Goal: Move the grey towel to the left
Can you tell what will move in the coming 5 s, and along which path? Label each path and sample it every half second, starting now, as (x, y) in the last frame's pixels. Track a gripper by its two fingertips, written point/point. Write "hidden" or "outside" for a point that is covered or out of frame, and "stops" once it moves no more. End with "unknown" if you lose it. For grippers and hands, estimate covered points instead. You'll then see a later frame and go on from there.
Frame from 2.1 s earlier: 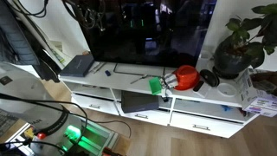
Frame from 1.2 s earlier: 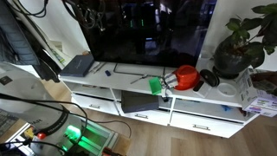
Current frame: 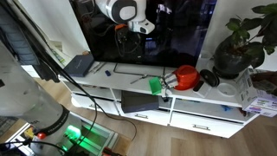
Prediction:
gripper: (139, 59)/(137, 51) (147, 68)/(146, 59) (148, 69)/(147, 60) (155, 79)/(154, 70) (164, 83)/(163, 74) (165, 82)/(163, 73) (163, 84)/(162, 76) (164, 85)/(163, 79) (164, 82)/(164, 81) (166, 81)/(166, 81) (168, 74)/(168, 73)

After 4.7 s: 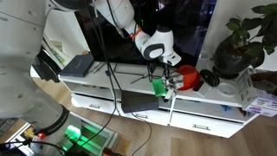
grey and white striped towel: (172, 83) (172, 80) (171, 78) (171, 73) (170, 63) (165, 56) (151, 51) (143, 49) (144, 51) (139, 52) (130, 50)
gripper: (167, 79)/(167, 78) (168, 71)/(168, 71) (168, 69)/(168, 68) (170, 61)/(170, 60) (168, 44)/(168, 43) (164, 34)/(164, 33) (148, 29)/(148, 27) (141, 26)/(141, 25) (141, 26)/(141, 25) (136, 30)/(136, 29) (127, 29)/(126, 28)

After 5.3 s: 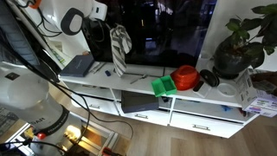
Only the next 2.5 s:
grey and white striped towel: (120, 47) (117, 49) (120, 61) (123, 71) (124, 73) (124, 73)
gripper: (115, 26)/(115, 25) (112, 27)/(111, 27) (115, 37)/(114, 36) (117, 41)/(113, 35) (114, 44)/(107, 36) (125, 47)/(116, 42)

